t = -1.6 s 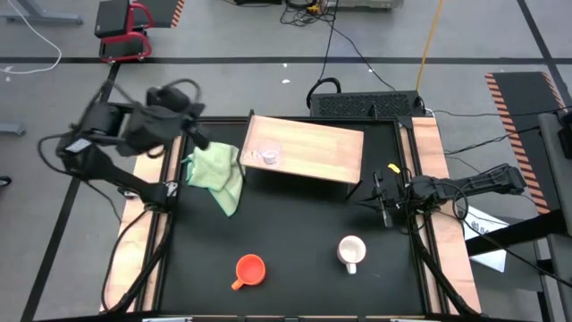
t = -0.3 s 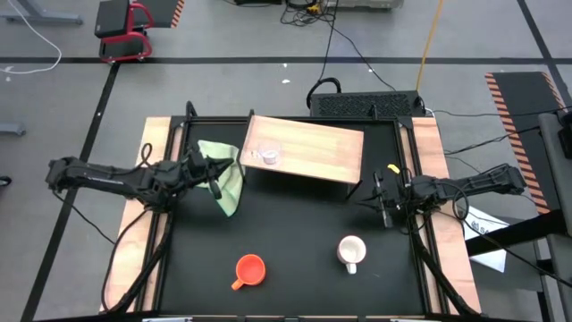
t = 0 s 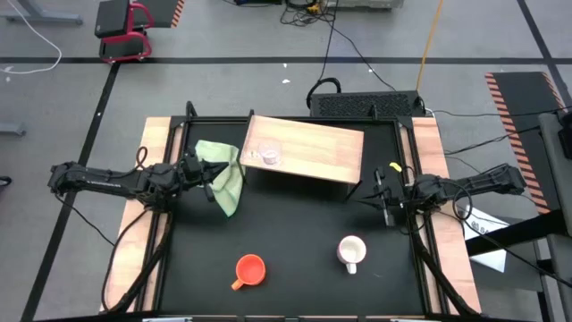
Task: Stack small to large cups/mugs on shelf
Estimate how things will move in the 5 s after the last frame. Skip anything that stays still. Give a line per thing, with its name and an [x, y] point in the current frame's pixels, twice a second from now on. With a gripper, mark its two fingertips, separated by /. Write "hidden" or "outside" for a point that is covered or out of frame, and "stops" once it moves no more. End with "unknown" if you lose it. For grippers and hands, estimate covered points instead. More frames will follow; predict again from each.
right gripper: [357, 199]/[357, 201] [350, 189]/[350, 191] [339, 177]/[339, 179] [326, 168]/[326, 169] [304, 160]/[304, 162] [287, 161]/[287, 162] [281, 156]/[282, 157] [274, 152]/[275, 153] [268, 146]/[270, 148] [268, 149]/[272, 155] [269, 150]/[274, 160]

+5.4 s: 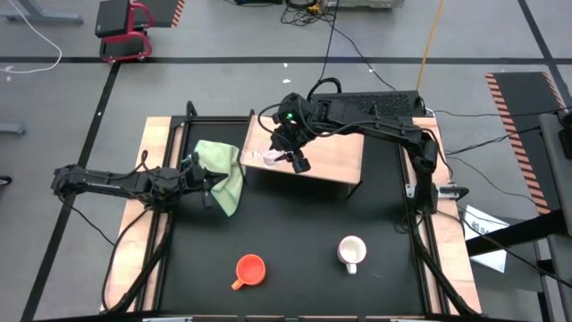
right gripper: [269, 149]/[274, 161] [270, 153]/[274, 165] [270, 154]/[274, 162] [271, 154]/[273, 159] [275, 153]/[277, 157] [282, 150]/[284, 154] [283, 153]/[285, 156] [284, 156]/[286, 159] [285, 158]/[287, 161] [284, 157]/[285, 160] [282, 154]/[284, 156]

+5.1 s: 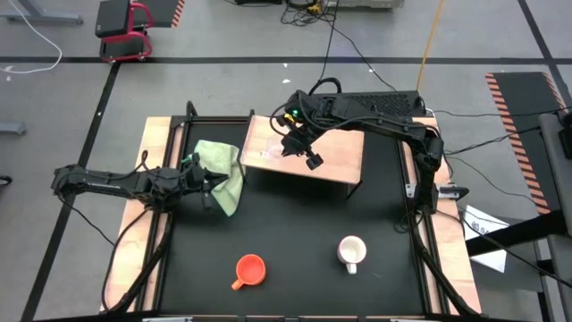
left gripper: [229, 175]/[229, 177] [229, 175]/[229, 177] [229, 173]/[229, 174] [234, 161]/[234, 163] [237, 158]/[237, 160] [240, 156]/[240, 157] [242, 153]/[242, 155] [248, 153]/[248, 155] [257, 149]/[257, 151] stops
right gripper: [282, 153]/[283, 156] [280, 151]/[283, 156] [278, 144]/[281, 148] [281, 159]/[282, 164] [301, 162]/[302, 165] [321, 165]/[322, 167] [341, 167]/[341, 169] stops

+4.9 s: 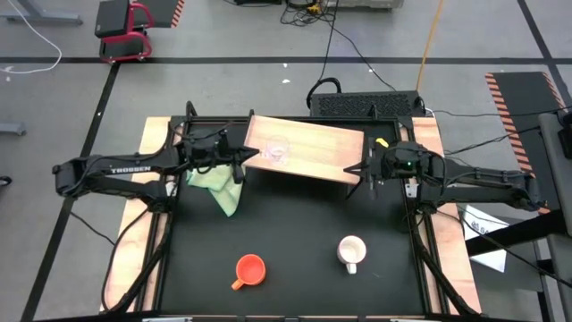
left gripper: [260, 150]/[260, 152] [261, 152]/[261, 154] [263, 156]/[263, 158] [265, 160]/[265, 162] [265, 160]/[265, 162] [265, 157]/[265, 158] [269, 159]/[269, 160] [273, 162]/[273, 164] [268, 161]/[268, 163] [263, 154]/[263, 157] [266, 152]/[262, 157]

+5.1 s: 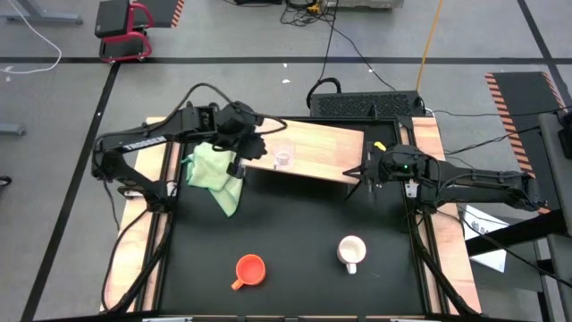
small clear glass cup: [283, 153] [283, 153] [284, 155] [284, 156] [284, 157] hidden hidden [269, 141] [266, 145] [263, 148] [262, 150]
left gripper: [267, 152]/[262, 157] [278, 144]/[272, 150] [278, 147]/[270, 157] [280, 150]/[272, 161] [281, 151]/[274, 163] [283, 151]/[277, 161] [276, 146]/[272, 153] [267, 141]/[264, 147] [263, 143]/[259, 149] [262, 145]/[257, 151] [261, 147]/[257, 153]

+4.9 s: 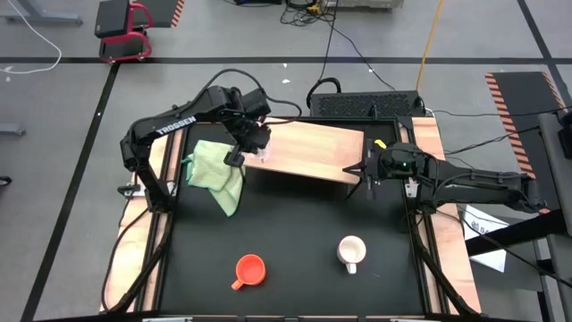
left gripper: [261, 147]/[256, 153] [262, 149]/[257, 155] [262, 150]/[257, 157] [262, 151]/[257, 157] [263, 151]/[257, 158] [263, 152]/[257, 159] [263, 152]/[257, 159] [264, 153]/[256, 159] [265, 153]/[256, 159] [265, 145]/[258, 151] [249, 156]/[242, 162]

